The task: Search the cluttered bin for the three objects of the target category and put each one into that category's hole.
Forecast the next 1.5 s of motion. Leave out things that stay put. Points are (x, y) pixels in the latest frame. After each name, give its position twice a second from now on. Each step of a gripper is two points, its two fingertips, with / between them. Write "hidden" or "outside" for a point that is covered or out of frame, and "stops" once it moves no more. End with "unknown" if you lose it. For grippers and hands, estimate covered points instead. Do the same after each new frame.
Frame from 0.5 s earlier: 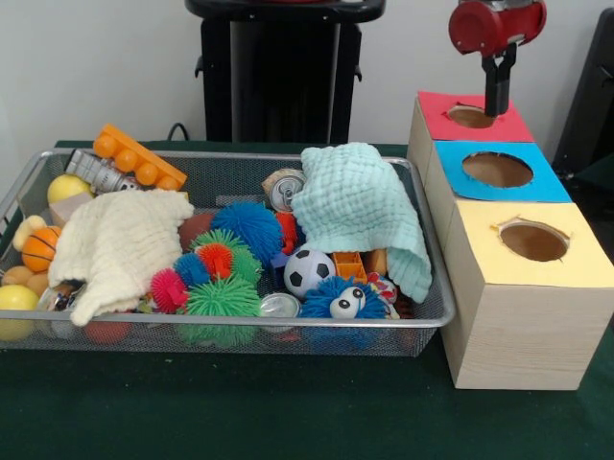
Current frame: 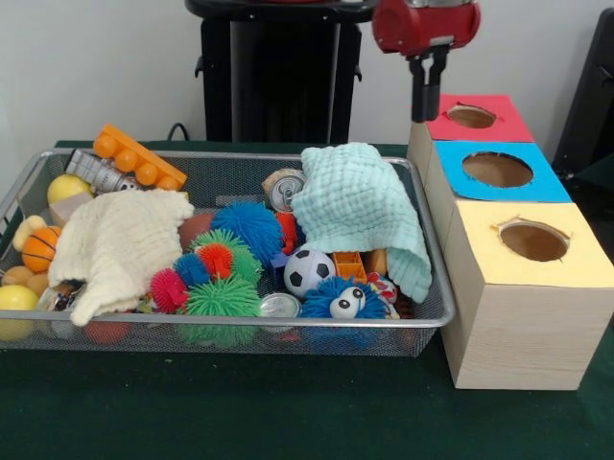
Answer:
gripper: (427, 118)/(427, 118) (361, 144)/(361, 144) (308, 153)/(308, 153) (203, 140)/(203, 140)

